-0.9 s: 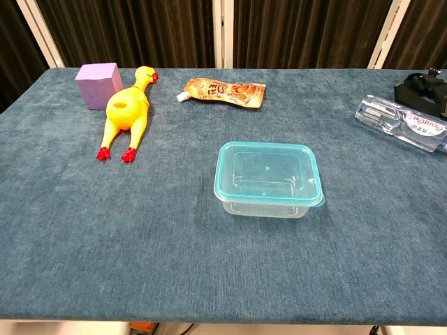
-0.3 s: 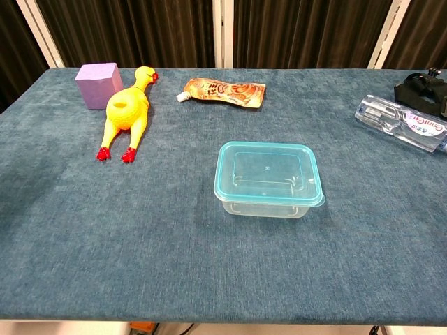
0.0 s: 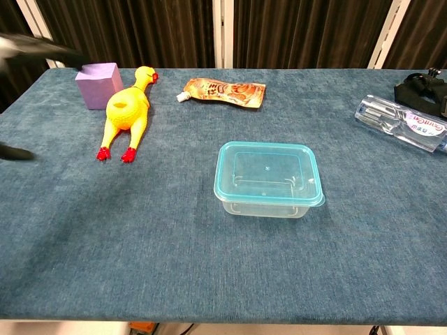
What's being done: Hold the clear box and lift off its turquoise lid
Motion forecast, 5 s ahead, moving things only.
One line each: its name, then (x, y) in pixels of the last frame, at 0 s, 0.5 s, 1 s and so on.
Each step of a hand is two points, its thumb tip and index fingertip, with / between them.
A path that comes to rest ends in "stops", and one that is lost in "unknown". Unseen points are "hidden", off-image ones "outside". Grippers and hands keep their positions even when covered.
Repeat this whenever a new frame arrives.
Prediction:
clear plastic box: (267, 182) (267, 182) (268, 180) (271, 178) (272, 178) (274, 173) (275, 173) (276, 175) (274, 177) stops
turquoise lid: (268, 172) (268, 172) (269, 170) (272, 167) (273, 168) (274, 164) (276, 164) (276, 166) (275, 167) (274, 165) (273, 163)
left robot hand: (34, 156)/(84, 61) (192, 207)/(259, 120) (229, 208)/(279, 131) (233, 203)/(279, 131) (236, 206)/(278, 139) (240, 203)/(278, 135) (242, 203)/(279, 135) (242, 205)/(280, 138) (240, 206)/(277, 138) (239, 205)/(275, 137) (239, 205)/(274, 137)
right robot hand: outside outside outside outside outside (420, 184)/(397, 67) (367, 196)/(342, 88) (319, 203)/(293, 99) (313, 203)/(288, 99) (312, 198)/(289, 98) (312, 191)/(291, 108)

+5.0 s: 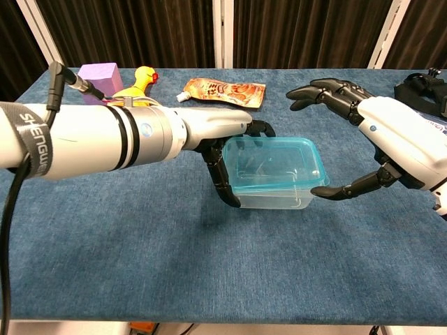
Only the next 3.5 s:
turquoise lid: (273, 163) (273, 163) (274, 159) (280, 160) (282, 145) (289, 137) (348, 125) (370, 141)
left robot hand: (239, 205)/(274, 137) (240, 204)/(273, 136) (240, 204)/(273, 136) (244, 208)/(284, 136) (233, 201)/(276, 128) (217, 187)/(258, 108) (154, 153)/(182, 79) outside
right robot hand: (312, 191)/(291, 108) (310, 188)/(300, 144) (306, 179)/(305, 141) (314, 170)/(316, 151) (313, 161)/(332, 154) (330, 162)/(345, 151) (372, 144)/(390, 137) (419, 155)/(421, 105)

